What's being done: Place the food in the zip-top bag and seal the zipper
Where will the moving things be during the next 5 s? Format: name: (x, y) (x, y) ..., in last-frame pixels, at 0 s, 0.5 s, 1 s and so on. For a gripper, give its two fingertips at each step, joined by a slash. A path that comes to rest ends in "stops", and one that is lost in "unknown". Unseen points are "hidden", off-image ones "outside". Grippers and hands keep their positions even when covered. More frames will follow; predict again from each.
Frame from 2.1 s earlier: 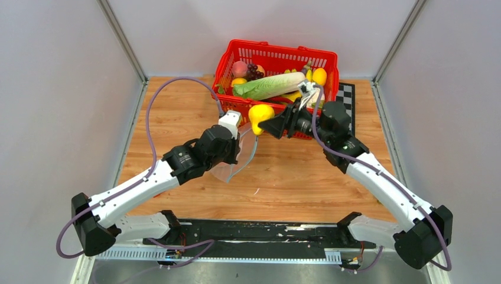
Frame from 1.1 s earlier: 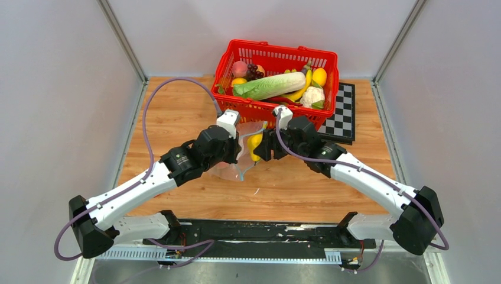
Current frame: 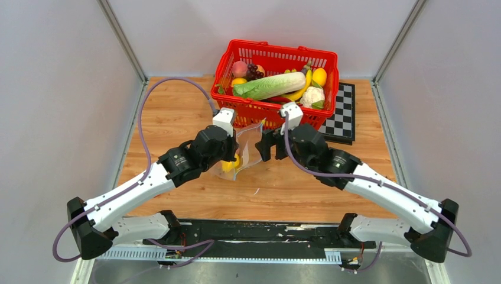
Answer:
purple eggplant: (304, 72) hidden hidden hidden (304, 72) (304, 72) (305, 71) (311, 71) (313, 72) (295, 95) (278, 119)
robot's right gripper: (257, 144)/(276, 136) (291, 102)/(311, 101) (307, 75)/(324, 75) (309, 77)/(322, 76) (307, 60)/(317, 62) (303, 66)/(310, 68) (310, 62)/(313, 63) (333, 48)/(336, 49) (332, 52)/(335, 53) (310, 79)/(313, 79) (298, 95)/(300, 93)

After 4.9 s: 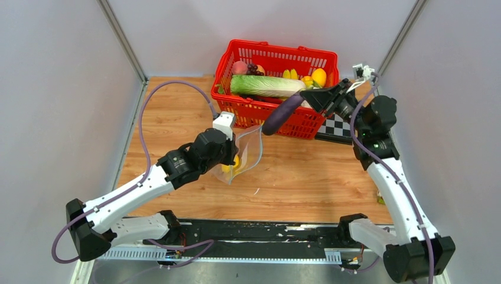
clear zip-top bag: (239, 155) (239, 155) (239, 155) (238, 155) (238, 155) (237, 150) (237, 141) (237, 147) (233, 149) (225, 151) (231, 159)
yellow pear: (230, 163) (231, 164) (231, 164) (230, 164) (229, 164) (235, 161) (244, 157) (234, 160) (226, 160) (212, 163) (220, 173)
purple eggplant: (283, 114) (263, 134) (251, 146) (247, 150) (244, 153) (242, 154) (238, 153) (237, 154) (236, 156) (225, 156) (235, 162)
robot's left gripper: (238, 149)/(238, 149) (240, 147)/(240, 147) (239, 146)/(239, 146) (238, 143)/(238, 143) (236, 143)/(236, 143) (235, 142)/(235, 142) (220, 127)/(220, 127) (225, 144)/(225, 144) (221, 139)/(221, 139) (216, 134)/(216, 134) (228, 145)/(228, 145)
robot's right gripper: (302, 91)/(304, 90) (272, 115)/(274, 113) (257, 127)/(260, 126) (246, 143)/(254, 141) (256, 131)/(271, 126) (255, 146)/(256, 146) (241, 122)/(242, 122) (242, 134)/(244, 133) (267, 98)/(283, 92) (299, 72)/(317, 73) (309, 74)/(327, 75)

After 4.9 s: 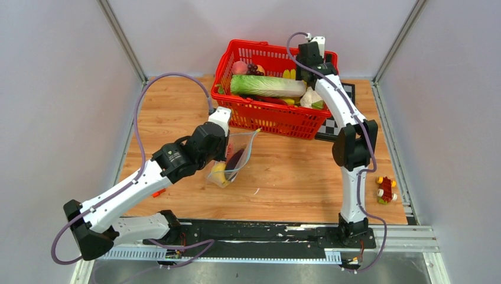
yellow lemon: hidden hidden hidden (310, 66) (287, 90) (255, 131) (241, 149) (235, 156) (226, 156) stops
robot's left gripper: (225, 145)/(225, 145) (232, 146)/(232, 146) (233, 147)/(233, 147) (233, 148)/(233, 148) (234, 147)/(234, 147) (237, 147)/(237, 147) (235, 146)/(235, 146) (234, 144)/(234, 144) stops
robot's right gripper: (307, 75)/(325, 76) (311, 76)/(328, 77) (312, 75)/(325, 76) (305, 61)/(319, 62) (285, 88)/(295, 86) (245, 138)/(251, 129) (244, 150)/(252, 142) (241, 146)/(254, 136) (259, 120)/(276, 112) (273, 90)/(291, 81) (268, 101)/(279, 93)

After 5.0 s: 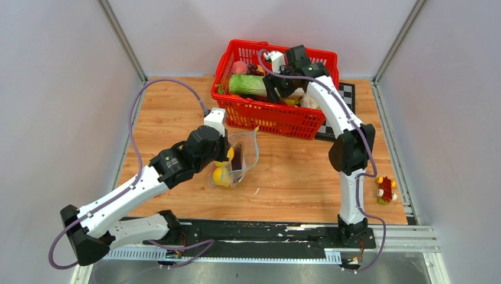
clear zip-top bag: (234, 158) (234, 158) (234, 159) (233, 159) (233, 160) (232, 160) (230, 160) (228, 161) (228, 163) stops
yellow pear: (222, 177) (222, 177) (222, 177) (221, 177) (221, 177) (221, 177) (220, 177) (218, 177) (215, 178) stops
purple eggplant: (236, 161) (237, 161) (237, 161) (236, 161) (236, 161) (236, 162) (235, 162) (232, 163) (231, 166) (230, 169) (229, 170)
pink peach: (240, 69) (240, 69) (240, 69) (240, 69) (240, 69) (240, 70) (240, 73) (239, 82) (240, 86) stops
round yellow-orange citrus: hidden hidden (239, 85) (239, 85) (238, 85) (238, 85) (238, 89) (238, 98) (239, 102) (239, 106) (240, 107)
red plastic basket: (276, 88) (276, 88) (276, 88) (276, 88) (276, 88) (276, 88) (277, 91) (281, 97) (283, 101) (284, 104) (285, 105)
green napa cabbage: (266, 86) (269, 83) (273, 85) (273, 86) (273, 86) (274, 86) (283, 89) (294, 96) (289, 99) (284, 101) (283, 102)
white cauliflower: (312, 98) (312, 98) (312, 98) (312, 98) hidden (312, 98) (315, 99) (320, 102) (321, 106) (321, 109) (322, 111)
yellow bananas: (296, 93) (296, 93) (296, 93) (296, 93) (296, 93) (296, 93) (298, 96) (304, 101) (303, 104) (302, 107) (302, 108)
dark purple grapes: (254, 72) (254, 72) (254, 72) (254, 72) hidden hidden hidden (249, 101) (250, 104) (251, 106) (251, 109)
orange peach: (258, 71) (258, 71) (258, 71) (258, 71) hidden hidden hidden (256, 84) (257, 87) (257, 91) (258, 93)
robot's left gripper: (230, 145)/(230, 145) (231, 145)/(231, 145) (230, 145)/(230, 145) (229, 144)/(229, 144) (227, 144)/(227, 144) (226, 145)/(226, 145) (221, 144)/(221, 144) (217, 144)/(217, 144) (217, 145)/(217, 145) (225, 151)/(225, 151) (228, 152)/(228, 152)
robot's right gripper: (269, 100)/(279, 93) (271, 86)/(286, 79) (298, 69)/(316, 65) (263, 83)/(276, 76) (242, 75)/(258, 66) (236, 72)/(250, 61) (246, 93)/(259, 81) (260, 115)/(273, 100) (250, 101)/(265, 89) (233, 98)/(249, 88) (237, 94)/(247, 87)

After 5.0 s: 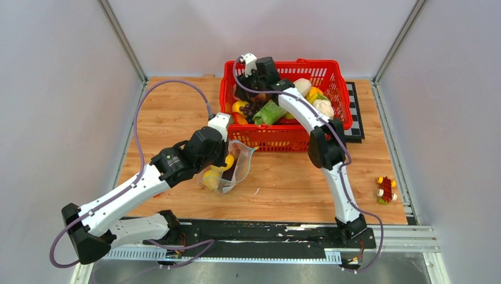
yellow pear: (211, 179) (211, 179) (214, 180) (219, 182) (221, 185) (217, 181) stops
pink peach: (242, 89) (253, 79) (253, 121) (237, 158) (234, 173) stops
round yellow-orange citrus: (240, 107) (240, 106) (241, 107) (241, 107) (241, 107) (241, 107) (241, 107) (241, 107) (245, 104) (253, 96) (261, 89)
robot's right gripper: (237, 94)/(247, 88) (249, 82)/(260, 74) (254, 128)/(260, 116) (236, 163)/(241, 150) (235, 159)/(248, 140) (248, 109)/(267, 98) (244, 97)/(262, 87) (238, 107)/(252, 96) (238, 115)/(249, 106) (249, 96)/(261, 90) (257, 93)/(269, 87)

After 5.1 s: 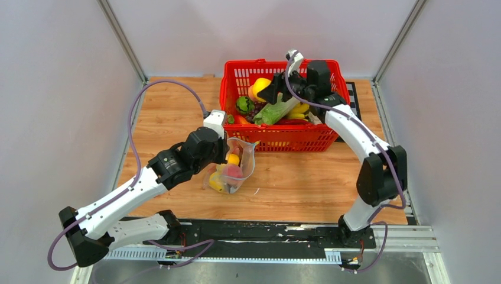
clear zip-top bag: (231, 166) (229, 165) (228, 165) (227, 166) (228, 166) (229, 166) (230, 165) (213, 161) (207, 164) (206, 167) (199, 163)
yellow pear: (218, 182) (217, 182) (217, 181) (216, 181) (216, 181) (215, 181) (218, 182) (205, 183) (201, 183) (202, 184) (192, 182)
yellow lemon: (232, 161) (231, 160) (230, 160) (229, 160) hidden hidden hidden (208, 159) (203, 163) (205, 169) hidden
pink peach: (233, 174) (231, 174) (230, 174) (229, 174) (228, 174) (228, 174) (228, 174) (210, 171) (209, 169) (213, 167) (202, 167)
round yellow-orange citrus: (262, 89) (249, 122) (240, 145) (236, 152) (234, 155) (233, 158) (235, 156) (223, 148) (213, 149) (208, 150) (200, 147)
robot's left gripper: (228, 147)/(228, 147) (227, 146)/(227, 146) (225, 146)/(225, 146) (225, 146)/(225, 146) (225, 146)/(225, 146) (224, 145)/(224, 145) (221, 146)/(221, 146) (195, 140)/(195, 140) (177, 140)/(177, 140) (199, 147)/(199, 147) (185, 143)/(185, 143)
robot's right gripper: (258, 93)/(269, 87) (250, 127)/(256, 112) (238, 160)/(242, 143) (235, 160)/(244, 144) (235, 155)/(249, 136) (247, 154)/(258, 147) (247, 159)/(248, 158) (230, 143)/(230, 143) (198, 136)/(198, 136) (216, 137)/(217, 136) (202, 136)/(209, 127)

